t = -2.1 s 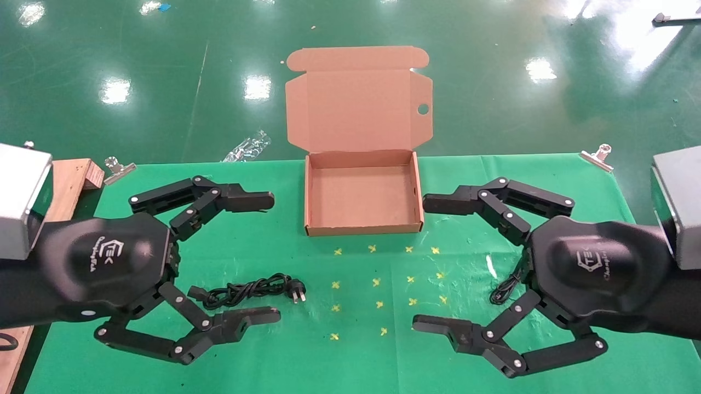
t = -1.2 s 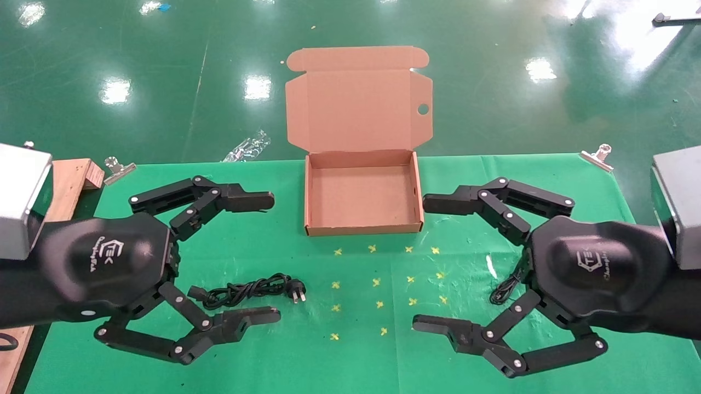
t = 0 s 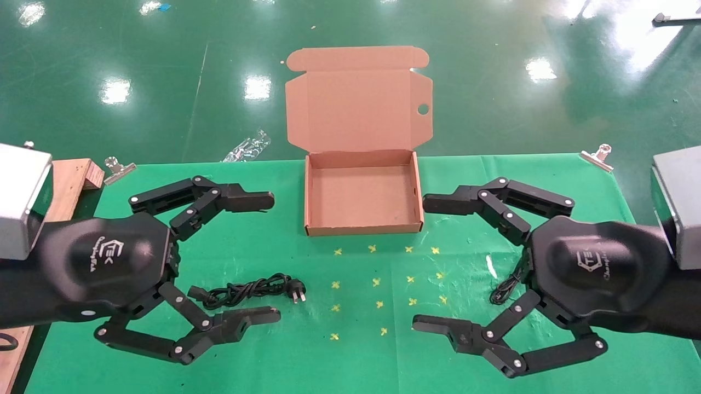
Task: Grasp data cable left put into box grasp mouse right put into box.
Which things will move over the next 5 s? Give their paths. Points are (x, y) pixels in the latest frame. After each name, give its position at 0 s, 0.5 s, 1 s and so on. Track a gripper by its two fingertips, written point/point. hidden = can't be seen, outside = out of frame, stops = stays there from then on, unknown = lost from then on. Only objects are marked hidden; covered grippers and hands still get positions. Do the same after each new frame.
robot's left gripper: (268, 310)/(266, 220) (272, 373)/(278, 301) (255, 350)/(259, 300) (255, 318)/(255, 275) (254, 310)/(253, 268) (255, 309)/(254, 267) (255, 309)/(254, 267) (255, 309)/(253, 267) (256, 307)/(255, 270) (258, 299)/(257, 278) (258, 293)/(258, 284)
robot's right gripper: (440, 303)/(445, 213) (467, 316)/(475, 243) (479, 327)/(488, 258) (483, 331)/(492, 261) (501, 345)/(509, 283) (536, 329)/(538, 281) (529, 295)/(522, 252) (534, 288)/(528, 247) (532, 287)/(526, 250) (528, 281)/(524, 258) (525, 273)/(524, 265)

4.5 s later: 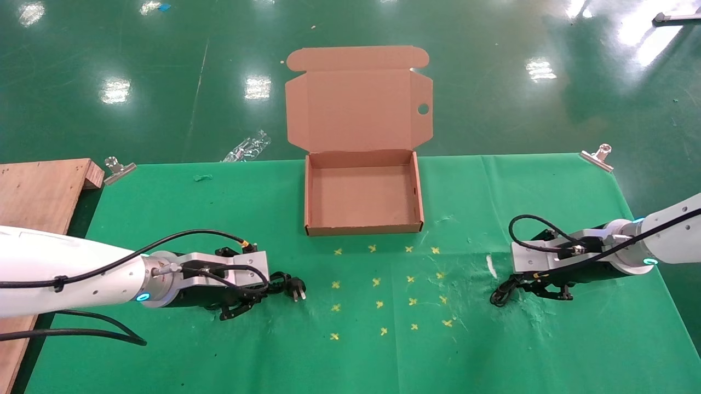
black bundled power cable: (249, 289) (249, 288) (259, 274) (305, 216) (327, 210) (349, 204) (363, 201) stops
black wired mouse: hidden hidden hidden (572, 216) (533, 191) (495, 165) (444, 157) (373, 173) (360, 174) (356, 180) (355, 182)
robot's left gripper: (258, 299)/(257, 278) (258, 293)/(258, 284) (261, 281)/(261, 272) (332, 211)/(331, 202) (366, 200)/(366, 192) (354, 188)/(352, 176) (257, 146)/(249, 122) (244, 148)/(233, 113) stops
robot's right gripper: (528, 281)/(524, 258) (525, 273)/(524, 265) (550, 237)/(549, 233) (568, 159)/(568, 155) (566, 135)/(566, 131) (518, 115)/(518, 111) (398, 126)/(397, 122) (366, 174)/(365, 170) (377, 186)/(376, 182) (375, 193)/(373, 181) (371, 220)/(374, 187)

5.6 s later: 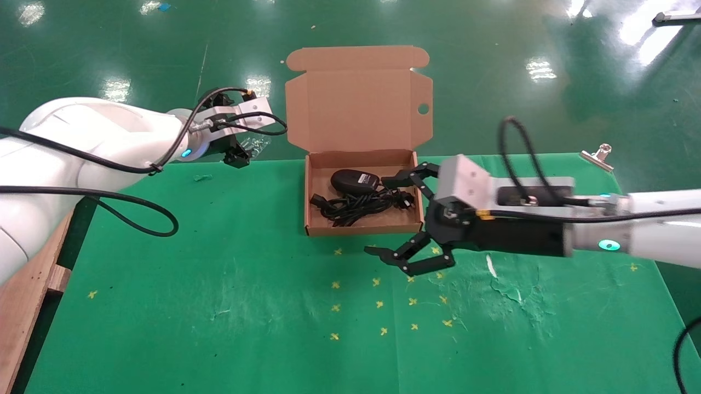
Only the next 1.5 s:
robot's left gripper: (245, 157)/(232, 120) (262, 214)/(246, 181) (292, 254)/(274, 221) (307, 268)/(292, 224)
robot's right gripper: (378, 240)/(390, 188) (402, 261)/(415, 195) (436, 300)/(442, 211) (439, 302)/(444, 212)

